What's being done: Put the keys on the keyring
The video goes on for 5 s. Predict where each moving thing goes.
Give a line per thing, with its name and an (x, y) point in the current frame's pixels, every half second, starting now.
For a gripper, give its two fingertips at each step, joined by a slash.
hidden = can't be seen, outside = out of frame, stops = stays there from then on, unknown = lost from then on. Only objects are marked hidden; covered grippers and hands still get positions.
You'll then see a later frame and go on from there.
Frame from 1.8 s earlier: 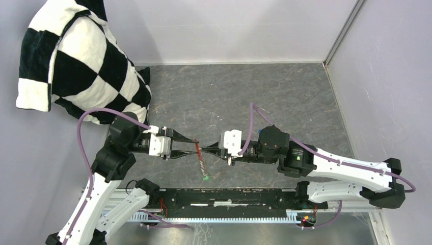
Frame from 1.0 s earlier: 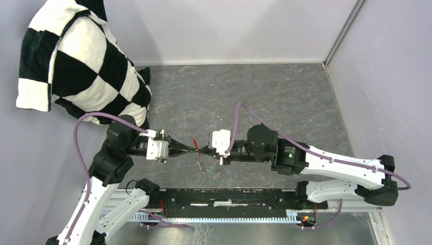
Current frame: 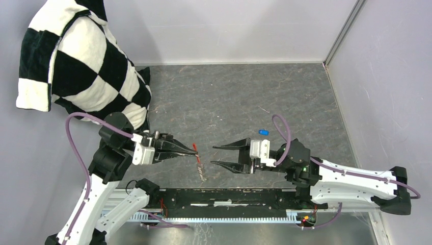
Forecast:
robot's left gripper: (198, 154)/(198, 154) (198, 154)/(198, 154) (198, 153)/(198, 153) (198, 152)/(198, 152) (199, 141)/(198, 152) (197, 152)/(197, 155) (197, 155)/(197, 156) (198, 154)/(197, 158) stops
robot's right gripper: (211, 160)/(212, 147) (204, 158)/(205, 147) (200, 157)/(201, 152) (199, 153)/(199, 152) (197, 150)/(197, 150) (197, 150)/(197, 150) (198, 153)/(198, 153) (198, 153)/(198, 153) (197, 153)/(197, 153) (198, 163)/(199, 152) (215, 158)/(217, 146)

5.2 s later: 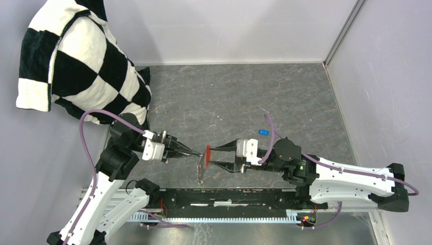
key with green tag: (200, 182) (200, 182) (206, 173) (204, 177) (202, 181) (201, 185) (204, 190) (206, 195) (209, 197) (212, 194) (212, 192)
robot's right gripper: (207, 161)/(208, 150) (202, 160)/(203, 151) (201, 155)/(201, 155) (199, 153)/(199, 153) (204, 153)/(204, 153) (201, 155)/(201, 155) (199, 155)/(199, 155) (202, 158)/(203, 151) (215, 154)/(217, 143) (204, 163)/(204, 150) (199, 162)/(199, 155)

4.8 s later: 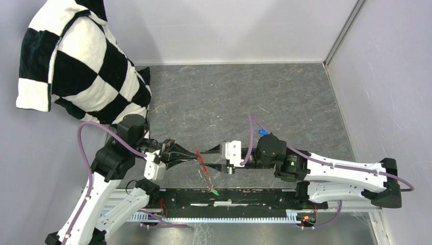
red-handled metal keyring holder: (204, 169) (201, 170) (202, 168) (202, 167) (202, 166) (202, 161) (201, 156) (200, 164) (203, 161) (200, 157) (201, 163)
key with green tag: (214, 192) (209, 193) (210, 191) (209, 189) (209, 189) (203, 176) (193, 162) (206, 184) (210, 183) (198, 171) (207, 184)
robot's right gripper: (200, 164)/(200, 154) (198, 160)/(198, 155) (198, 156)/(198, 155) (199, 158)/(201, 145) (195, 161)/(195, 150) (195, 155)/(195, 155) (199, 153)/(199, 153) (197, 155)/(197, 155) (196, 155)/(196, 155) (195, 154)/(195, 154) (199, 157)/(203, 141)

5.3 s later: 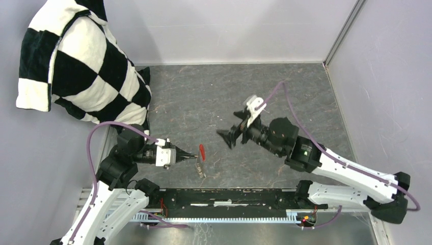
red-handled metal keyring holder: (200, 160) (198, 158) (199, 159) (201, 160) (201, 164) (202, 164) (206, 159) (210, 154) (209, 158) (209, 161) (208, 162)
key with green tag: (203, 176) (198, 173) (199, 174) (202, 177) (205, 187) (206, 185) (207, 177) (209, 169) (208, 173) (207, 176) (208, 177)
key with blue tag: hidden hidden (264, 132) (264, 132) (263, 132) (258, 134) (242, 141) (225, 148) (219, 152) (214, 155) hidden
robot's left gripper: (197, 156)/(197, 156) (198, 156)/(198, 156) (198, 156)/(198, 156) (198, 156)/(198, 156) (197, 156)/(197, 156) (197, 156)/(197, 156) (203, 152)/(203, 152) (208, 150)/(208, 150) (206, 156)/(206, 156) stops
robot's right gripper: (217, 129)/(233, 113) (247, 127)/(264, 124) (261, 135)/(273, 135) (264, 133)/(273, 134) (269, 131)/(273, 133) (265, 129)/(265, 129) (244, 131)/(244, 131) (225, 144)/(225, 144) (213, 152)/(213, 152) (211, 154)/(211, 154) (209, 156)/(209, 156)

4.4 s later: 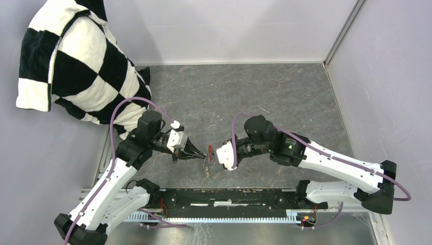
key with green tag: (207, 175) (208, 177) (209, 180) (207, 179) (204, 181) (207, 179) (207, 179) (204, 181) stops
robot's right gripper: (211, 154)/(211, 154) (209, 156)/(209, 156) (209, 156)/(209, 156) (207, 157)/(207, 157) (206, 157)/(206, 157) (204, 155)/(204, 155) (202, 153)/(202, 153) (209, 154)/(209, 154) (214, 154)/(214, 154) (211, 160)/(211, 160) (210, 158)/(210, 158)

